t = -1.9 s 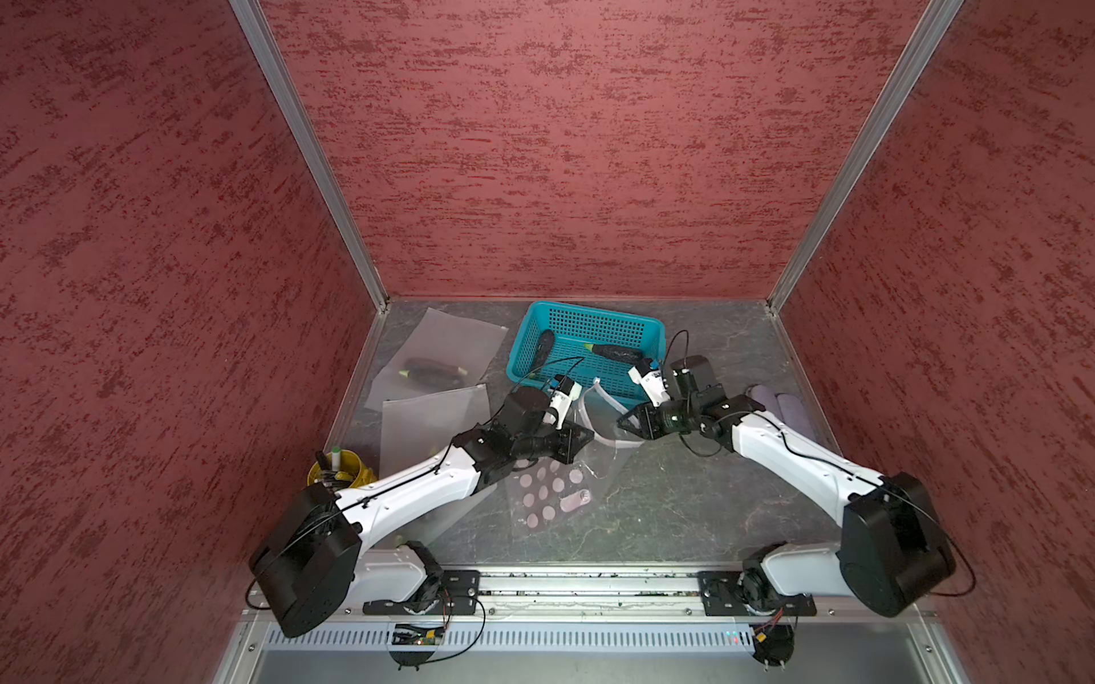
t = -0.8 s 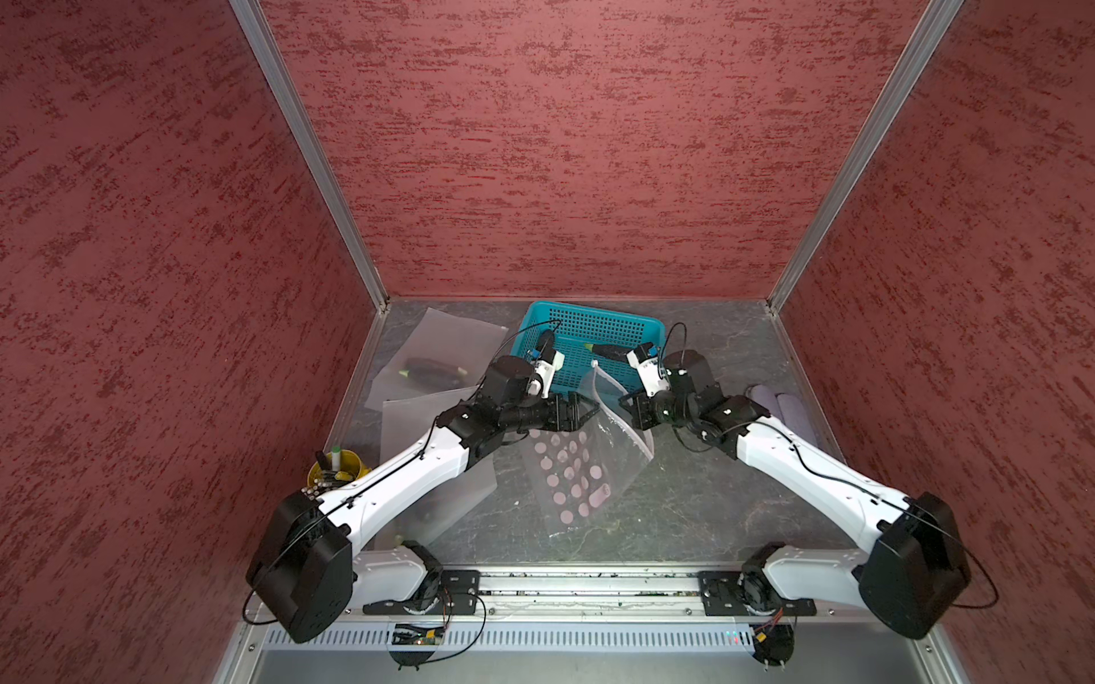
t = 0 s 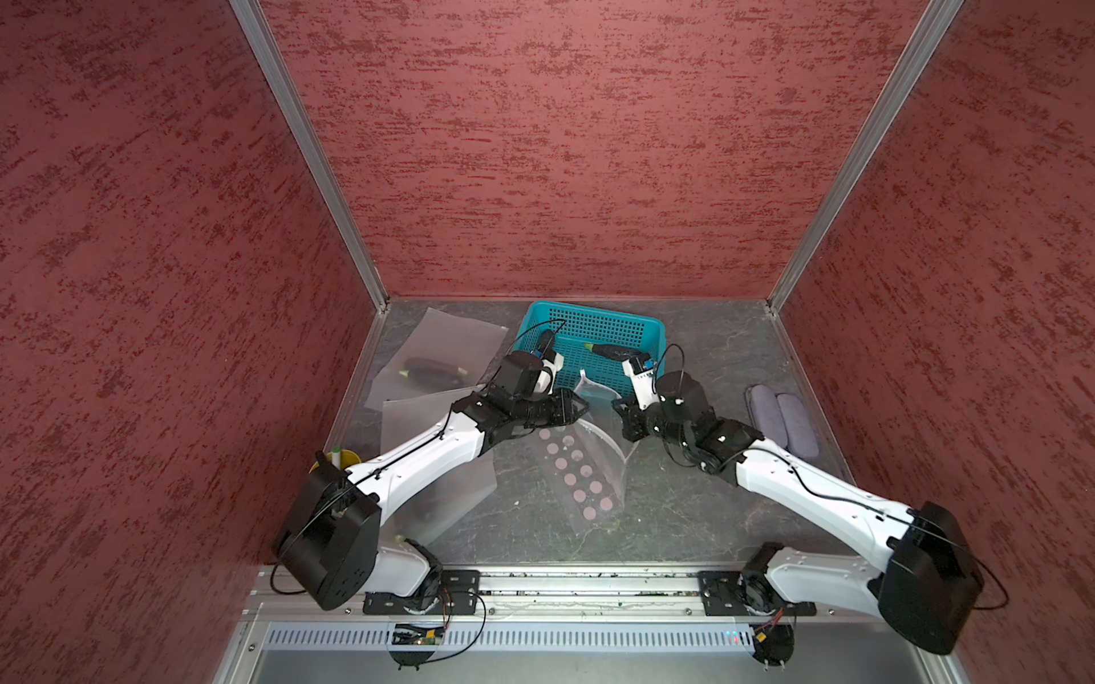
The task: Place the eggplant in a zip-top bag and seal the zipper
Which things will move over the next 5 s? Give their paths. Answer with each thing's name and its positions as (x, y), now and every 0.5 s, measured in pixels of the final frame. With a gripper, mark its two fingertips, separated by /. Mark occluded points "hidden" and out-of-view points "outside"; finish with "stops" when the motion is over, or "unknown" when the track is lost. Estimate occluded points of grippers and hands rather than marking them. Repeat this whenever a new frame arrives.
clear zip-top bag with pink dots: (583, 448) (575, 447) (565, 452) (561, 458) (563, 461) (563, 462) (563, 461) (558, 453) (552, 442) stops
dark eggplant with green stem: (616, 352) (616, 352) (616, 352) (615, 353) (614, 354) (614, 356) (611, 357) (610, 330) (610, 311) (599, 333) (586, 359)
robot's left gripper: (578, 409)/(589, 407) (567, 415)/(567, 415) (555, 412)/(555, 412) (561, 417)/(561, 417) (561, 419)/(561, 419) (559, 419)/(559, 419) (559, 418)/(559, 418) (556, 408)/(556, 408) (565, 394)/(565, 394) (565, 387)/(565, 387) (565, 379)/(565, 379)
robot's right gripper: (612, 404)/(613, 404) (600, 412)/(610, 408) (598, 378)/(619, 367) (607, 359)/(627, 343) (616, 358)/(635, 340) (615, 367)/(631, 351) (614, 366)/(623, 358) (612, 342)/(621, 338) (616, 314)/(622, 311) (596, 353)/(598, 348) (585, 378)/(587, 373)

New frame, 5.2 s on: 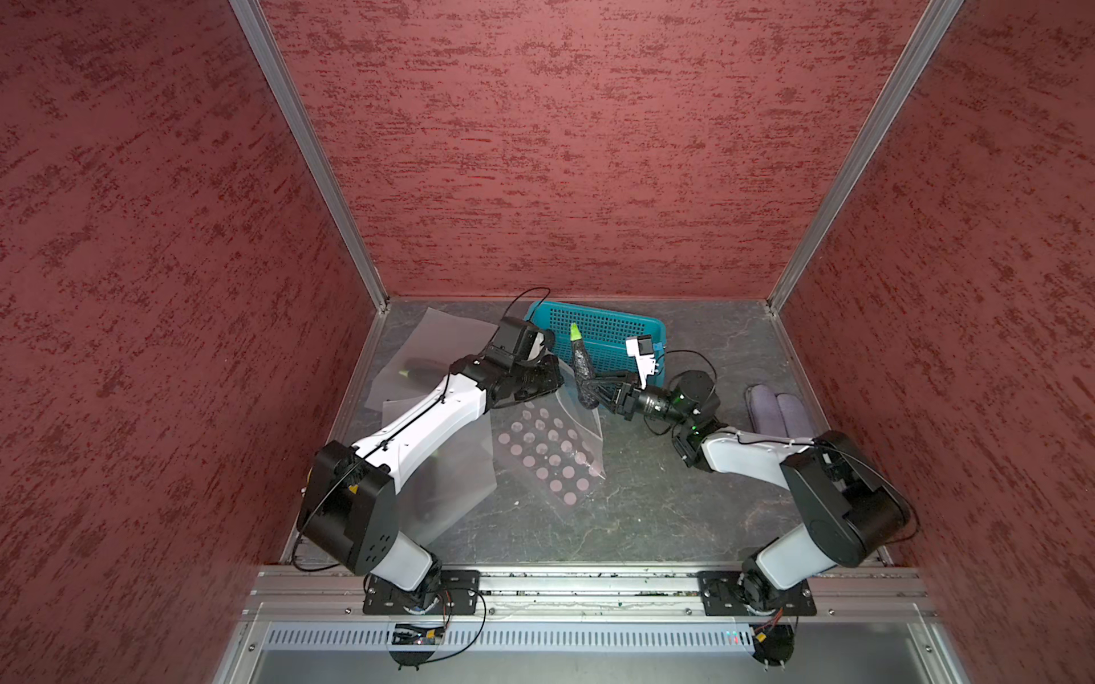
clear zip-top bag with pink dots: (549, 436) (551, 433) (551, 427) (540, 430) (531, 433) stops
dark eggplant with green stem: (583, 368) (578, 385) (577, 397) (559, 404) (542, 416) (535, 429) stops
dark eggplant with green stem: (542, 352) (542, 352) (542, 352) (542, 352) (542, 352) (542, 352) (547, 355) (573, 366) stops
teal plastic basket: (592, 354) (592, 354) (592, 354) (590, 354) (587, 354) (587, 354) (592, 355) (616, 360) stops
robot's left gripper: (563, 380)/(563, 380) (563, 379)/(563, 379) (559, 378)/(559, 378) (539, 380)/(539, 380) (518, 390)/(518, 390) (503, 398)/(503, 398) (503, 399)/(503, 399) (503, 398)/(503, 398) (504, 399)/(504, 399) stops
robot's right gripper: (583, 382)/(586, 376) (579, 395)/(585, 387) (577, 389)/(586, 378) (577, 360)/(590, 349) (567, 342)/(586, 337) (553, 343)/(572, 344) (591, 368)/(611, 372) (622, 381)/(646, 379) (617, 364)/(641, 360) (582, 359)/(603, 352) (565, 368)/(585, 363)

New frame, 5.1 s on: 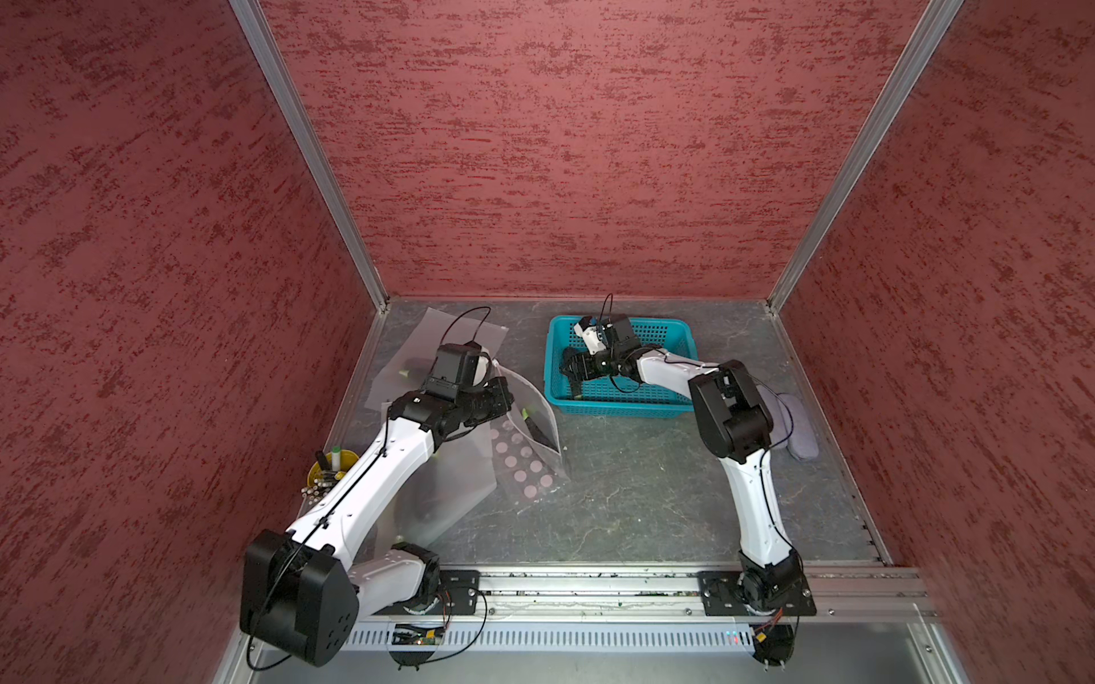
clear zip-top bag with pink dots: (529, 439) (529, 439) (532, 439) (535, 435) (536, 432) (534, 429) (532, 423) (530, 416) stops
dark eggplant with green stem: (571, 373) (570, 371) (580, 337) (567, 345) (556, 378) (548, 417) (538, 428) (532, 429) stops
robot's left gripper: (513, 398)/(513, 398) (515, 399)/(515, 399) (526, 399)/(526, 399) (536, 392)/(536, 392) (539, 391)/(539, 391) (536, 388)/(536, 388) (524, 376)/(524, 376) (518, 369)/(518, 369) (517, 365)/(517, 365) (516, 366)/(518, 364) (501, 364)/(518, 352)
robot's right gripper: (564, 368)/(581, 364) (566, 367)/(576, 366) (575, 329)/(585, 326) (567, 330)/(574, 321) (553, 366)/(558, 354) (553, 380)/(561, 361) (564, 389)/(580, 362) (561, 413)/(577, 385) (557, 417)/(570, 399) (558, 399)/(558, 398) (565, 397)/(566, 397)

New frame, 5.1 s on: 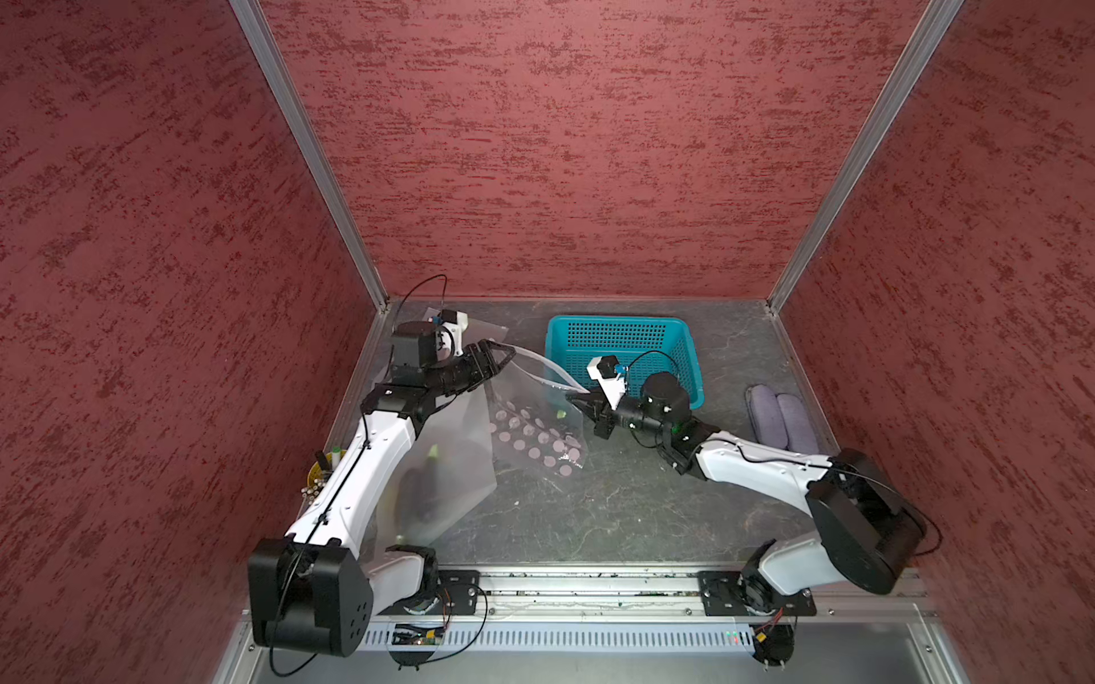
clear zip-top bag with pink dots: (539, 414) (548, 415) (553, 418) (554, 419) (555, 419) (559, 418) (566, 420) (576, 423) (583, 428) stops
dark eggplant with green stem: (542, 433) (547, 431) (550, 431) (551, 431) (551, 431) (554, 430) (561, 431) (569, 434) (575, 438) stops
dark eggplant with green stem: (536, 438) (543, 441) (548, 443) (549, 445) (550, 444) (552, 443) (556, 444) (562, 446) (567, 449) stops
robot's left gripper: (498, 363)/(515, 352) (487, 356)/(507, 357) (485, 356)/(500, 360) (499, 352)/(508, 358) (513, 358)/(516, 360) (515, 360)/(515, 360) (535, 365)/(535, 365) (550, 366)/(550, 366) (554, 375)/(554, 375) stops
robot's right gripper: (568, 395)/(568, 395) (587, 389)/(588, 388) (593, 388)/(593, 387) (593, 389)/(594, 388) (593, 389)/(594, 388) (599, 383)/(601, 380) (616, 357)/(629, 343) (582, 351)/(592, 330) (559, 370)/(565, 348) (557, 368)/(560, 357) (557, 364)/(557, 362)

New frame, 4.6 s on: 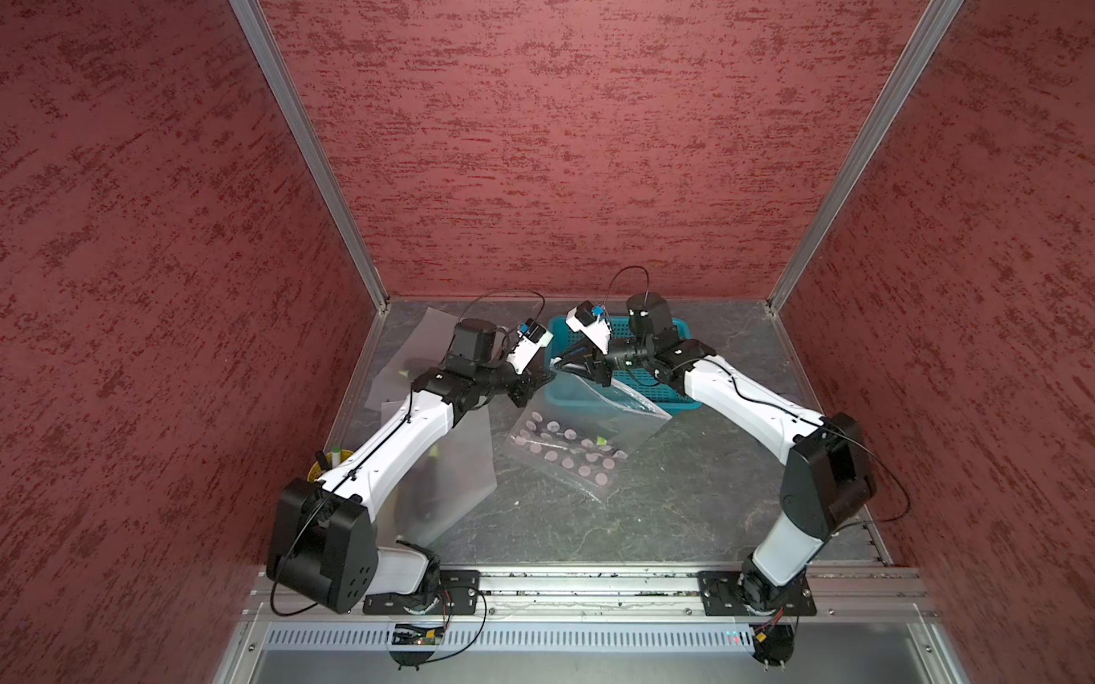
clear zip-top bag with pink dots: (587, 431) (587, 431) (586, 431) (585, 432) (585, 433) (585, 433) (583, 432) (571, 428) (557, 422) (548, 413) (544, 410)
dark eggplant with green stem: (578, 439) (578, 439) (578, 440) (576, 441) (575, 442) (575, 443) (573, 442) (563, 437) (550, 429) (542, 422) (538, 419)
dark eggplant with green stem: (570, 450) (570, 450) (569, 450) (568, 451) (568, 452) (568, 453) (566, 452) (556, 448) (543, 441) (535, 434) (531, 430)
robot's left gripper: (555, 376)/(555, 376) (554, 377)/(554, 377) (548, 372)/(555, 380) (551, 377)/(554, 383) (552, 378)/(553, 380) (549, 375)/(555, 385) (553, 378)/(553, 378) (542, 374)/(542, 374) (525, 363)/(525, 363) (513, 353)/(513, 353) (511, 350)/(511, 350)
robot's right gripper: (557, 365)/(559, 358) (557, 364)/(557, 363) (557, 366)/(557, 364) (555, 367)/(555, 365) (555, 370)/(556, 368) (556, 372)/(556, 370) (556, 372)/(556, 370) (559, 368)/(559, 366) (581, 370)/(581, 368) (609, 376)/(610, 375) (624, 381)/(626, 379)

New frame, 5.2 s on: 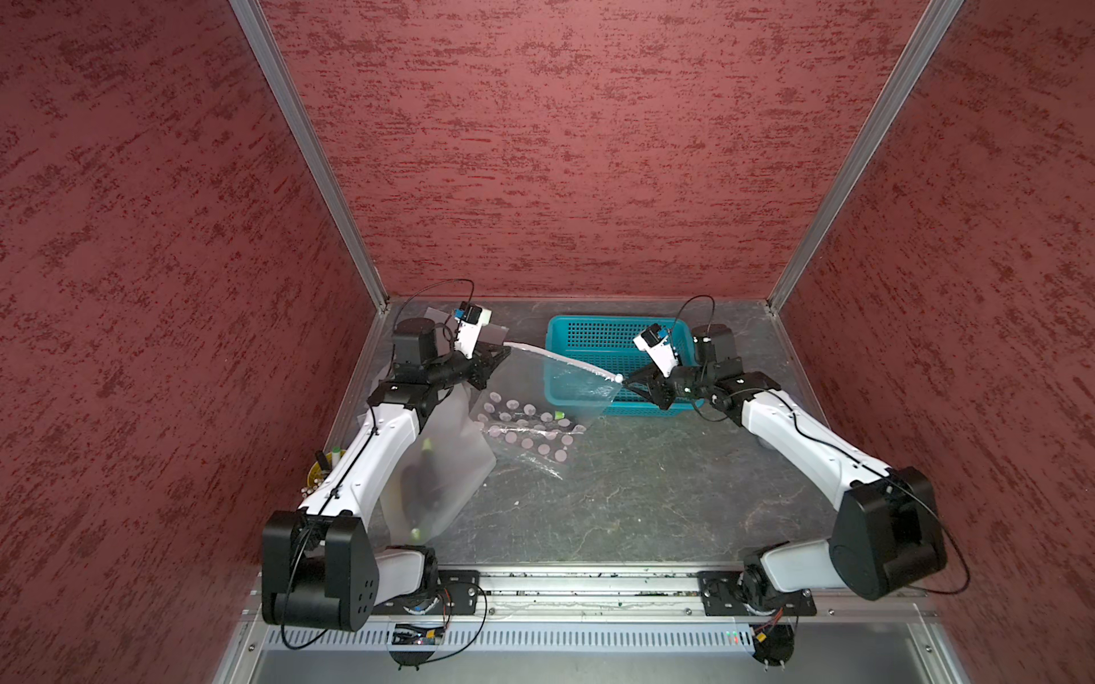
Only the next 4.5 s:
clear zip-top bag with pink dots: (544, 409) (556, 412) (564, 415) (572, 417) (588, 438) (605, 470) stops
dark eggplant with green stem: (537, 419) (546, 422) (552, 424) (559, 426) (571, 443) (582, 460) (590, 463) stops
dark eggplant with green stem: (530, 429) (539, 433) (546, 435) (552, 437) (565, 453) (575, 468) (583, 472) stops
robot's left gripper: (510, 350)/(510, 350) (531, 358)/(531, 358) (548, 362)/(548, 362) (540, 353)/(556, 370) (518, 343)/(541, 359) (514, 347)/(538, 360) (510, 348)/(535, 359) (478, 348)/(512, 351) (436, 370)/(474, 361) (421, 393)/(459, 383)
robot's right gripper: (624, 383)/(630, 377) (617, 371)/(630, 353) (575, 384)/(585, 362) (579, 377)/(580, 376) (610, 403)/(610, 403) (651, 448)/(651, 448) (656, 450)/(670, 459) (673, 409)/(707, 425) (729, 362)/(767, 379) (736, 379)/(775, 397)

